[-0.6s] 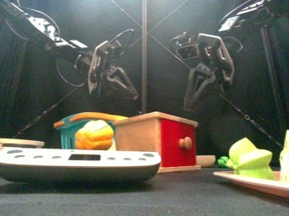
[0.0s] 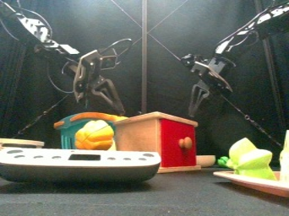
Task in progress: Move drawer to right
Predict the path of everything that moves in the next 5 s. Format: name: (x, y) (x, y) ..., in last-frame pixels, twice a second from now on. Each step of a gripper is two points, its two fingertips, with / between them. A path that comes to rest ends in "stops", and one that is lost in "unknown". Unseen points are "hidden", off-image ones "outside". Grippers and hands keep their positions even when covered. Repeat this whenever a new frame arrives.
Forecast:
wooden box with red drawer: (156, 142) (159, 142) (161, 142) (167, 142) (175, 142) (182, 141) (196, 142) (208, 139) (208, 141) stops
robot's left gripper: (122, 111)/(124, 105) (124, 123)/(127, 118) (127, 128)/(131, 124) (132, 127)/(136, 122) (136, 127)/(141, 123) (152, 125)/(157, 121) (164, 126)/(170, 122) (169, 125)/(175, 121) (161, 112)/(165, 106) (159, 116)/(164, 110) (159, 127)/(163, 123)
robot's right gripper: (190, 110)/(192, 111) (188, 127)/(190, 127) (183, 130)/(186, 131) (193, 124)/(195, 125) (202, 117)/(204, 119) (218, 115)/(219, 117) (229, 116)/(230, 118) (236, 116)/(238, 117) (236, 113)/(238, 115) (236, 113)/(238, 115) (236, 116)/(238, 118)

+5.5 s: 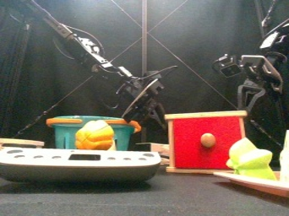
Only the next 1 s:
robot's left gripper: (168, 130)/(173, 126) (155, 120)/(160, 116) (135, 86)/(137, 80)
robot's right gripper: (237, 117)/(238, 119) (238, 112)/(240, 113) (229, 102)/(230, 104)

